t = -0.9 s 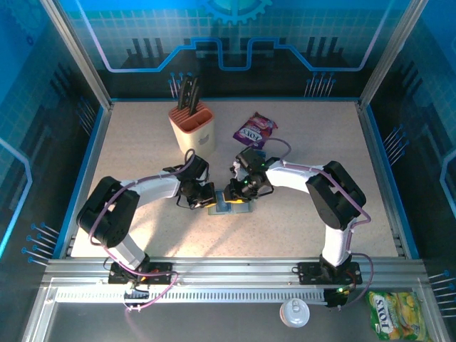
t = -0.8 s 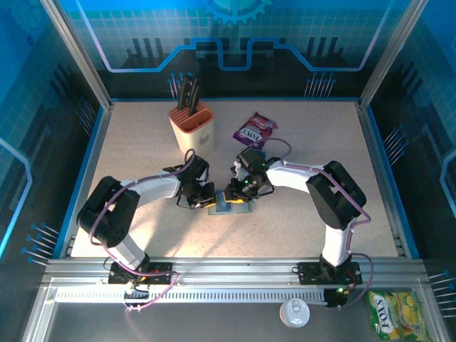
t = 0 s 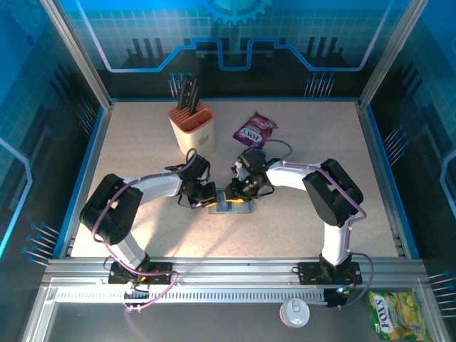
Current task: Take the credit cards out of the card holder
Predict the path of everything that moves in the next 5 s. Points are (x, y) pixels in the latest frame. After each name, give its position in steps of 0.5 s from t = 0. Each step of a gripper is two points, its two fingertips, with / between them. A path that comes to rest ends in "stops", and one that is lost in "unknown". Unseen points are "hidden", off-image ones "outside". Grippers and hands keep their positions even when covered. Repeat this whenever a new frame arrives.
blue credit card: (223, 201) (223, 202) (223, 202) (223, 201) (223, 201) (226, 199) (230, 195) (234, 192) (233, 194) (232, 196) (238, 186)
robot's right gripper: (227, 200)/(233, 201) (229, 201)/(234, 202) (228, 201)/(233, 203) (227, 201)/(231, 202) (229, 202)/(231, 202) (235, 200)/(236, 200) (241, 199)/(241, 199) (239, 193)/(239, 193) (237, 197)/(238, 197) stops

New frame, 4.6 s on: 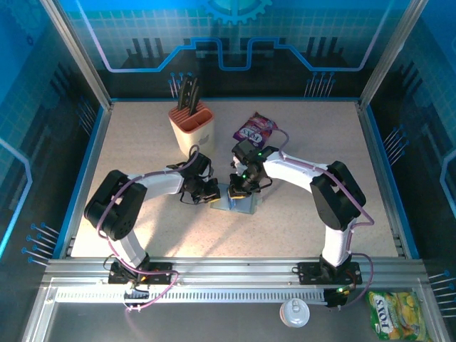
blue credit card: (232, 197) (239, 183) (247, 169) (254, 156) (256, 146) (255, 148) stops
robot's left gripper: (218, 199)/(218, 198) (218, 199)/(218, 199) (218, 199)/(218, 199) (215, 202)/(216, 202) (214, 198)/(216, 197) (210, 196)/(213, 196) (201, 194)/(206, 192) (174, 185)/(197, 178) (152, 175)/(176, 168) (143, 168)/(167, 165) (139, 159)/(163, 155)
robot's right gripper: (232, 197)/(234, 197) (235, 194)/(236, 194) (248, 172)/(248, 172) (260, 158)/(260, 157) (262, 146)/(262, 145) (260, 149)/(260, 149) (261, 146)/(262, 141) (266, 145)/(279, 127) (282, 152)/(303, 140) (287, 157)/(311, 150) (292, 161)/(316, 156)

